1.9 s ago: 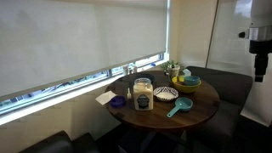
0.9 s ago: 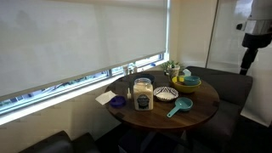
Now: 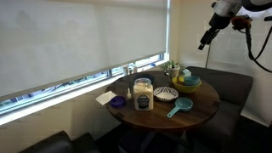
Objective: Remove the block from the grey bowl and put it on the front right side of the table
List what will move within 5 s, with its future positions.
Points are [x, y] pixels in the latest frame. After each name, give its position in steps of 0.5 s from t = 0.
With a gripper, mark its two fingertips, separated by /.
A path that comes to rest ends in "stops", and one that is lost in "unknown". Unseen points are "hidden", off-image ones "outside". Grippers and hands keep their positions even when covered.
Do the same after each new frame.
gripper: [207, 44]/[200, 49] [207, 44]/[200, 49] [179, 50]/[175, 55] [162, 57]/[160, 62] [161, 61]/[157, 65] [149, 77]/[143, 80] [148, 80]/[141, 82] [145, 82]/[140, 84] [144, 84]/[140, 85] [144, 85]/[144, 85] [143, 75]/[143, 75]

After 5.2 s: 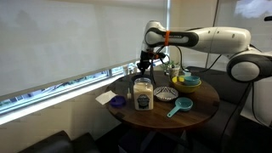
gripper: [142, 74]/[142, 75] [144, 79]/[139, 81] [144, 79]/[137, 81] [142, 83]/[139, 84] [143, 83]/[139, 84] [145, 82]/[139, 84] [144, 83]/[140, 84] [144, 83]/[139, 85] [143, 80]/[138, 82] [142, 81]/[137, 82] [141, 82]/[136, 83]

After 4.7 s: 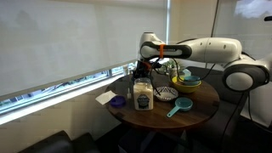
dark grey bowl: [142, 79] [142, 80] [141, 80] [141, 81] [141, 81] [147, 80] [150, 81] stops
gripper: [142, 81]/[136, 82] [141, 82]/[136, 83] [142, 83]/[137, 84] [141, 85]/[141, 85] [146, 81]/[146, 81] [158, 84]/[158, 84] [158, 78]/[157, 79] [152, 75]/[146, 79] [151, 79]/[145, 82] [150, 80]/[146, 82] [149, 81]/[145, 83]

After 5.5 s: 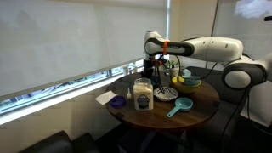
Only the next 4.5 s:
small wooden block: hidden hidden [146, 67] [157, 55] [170, 52] [178, 55] [181, 59] [182, 63] [181, 68] [180, 71]
gripper: [148, 81]/[146, 83] [147, 79]/[144, 80] [147, 67]/[144, 68] [158, 53]/[155, 53] [174, 49]/[170, 49] [182, 55]/[178, 55] [183, 56]/[179, 56] [184, 61]/[181, 61] [184, 69]/[180, 69] [182, 70]/[178, 70]

